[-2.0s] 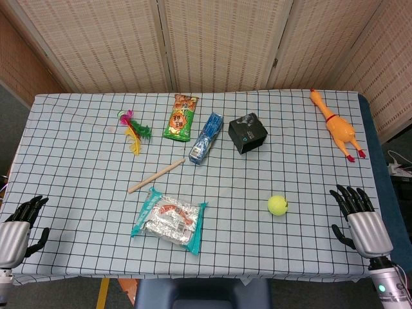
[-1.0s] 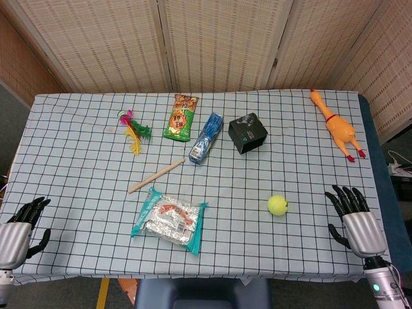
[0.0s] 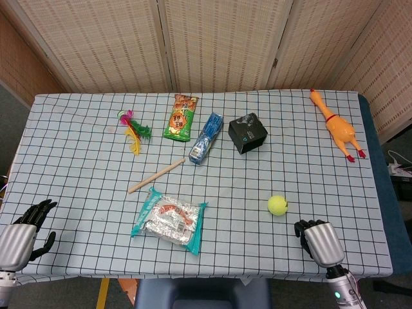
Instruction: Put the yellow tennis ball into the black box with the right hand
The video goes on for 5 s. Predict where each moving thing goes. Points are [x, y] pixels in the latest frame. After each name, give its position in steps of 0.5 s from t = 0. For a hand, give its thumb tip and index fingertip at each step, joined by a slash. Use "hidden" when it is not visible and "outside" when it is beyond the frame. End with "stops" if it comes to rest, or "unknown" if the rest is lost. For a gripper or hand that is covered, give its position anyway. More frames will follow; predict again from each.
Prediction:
yellow tennis ball: [277, 205] [277, 205] [277, 205] [277, 201] [278, 195] [279, 191] [275, 186] [272, 183] [268, 178] [265, 174] [261, 169]
left robot hand: [54, 232]/[57, 203] [57, 233]/[61, 204] [58, 234]/[63, 205] [59, 234]/[64, 205] [59, 234]/[64, 205] [59, 234]/[64, 205] [59, 234]/[64, 206] [60, 234]/[65, 206] stops
right robot hand: [303, 234]/[297, 236] [293, 233]/[287, 234] [285, 226]/[279, 225] [280, 223]/[275, 222] [285, 215]/[280, 215] [292, 208]/[287, 208] [288, 206]/[284, 206] [283, 201]/[279, 201] [280, 196]/[276, 195] [277, 191]/[273, 191] [275, 183]/[271, 182]

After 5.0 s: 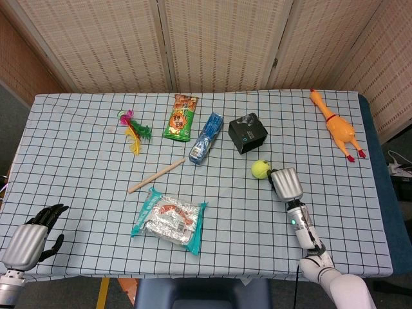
yellow tennis ball: [261, 169] [260, 168] [260, 163] [262, 158] [261, 156] [259, 153] [255, 149] [250, 144] [246, 141] stops
left robot hand: [62, 235]/[68, 207] [62, 234]/[68, 206] [62, 234]/[68, 207] [61, 234]/[67, 206] [60, 234]/[65, 206] [58, 233]/[64, 205] [58, 234]/[63, 206] [58, 234]/[63, 206] [57, 234]/[62, 206] [55, 233]/[59, 205] [52, 233]/[57, 206]
right robot hand: [275, 183]/[271, 182] [268, 186]/[264, 186] [266, 182]/[261, 183] [265, 176]/[261, 177] [269, 173]/[265, 172] [267, 170]/[264, 169] [265, 169]/[260, 163] [260, 173]/[254, 151] [258, 175]/[251, 148] stops

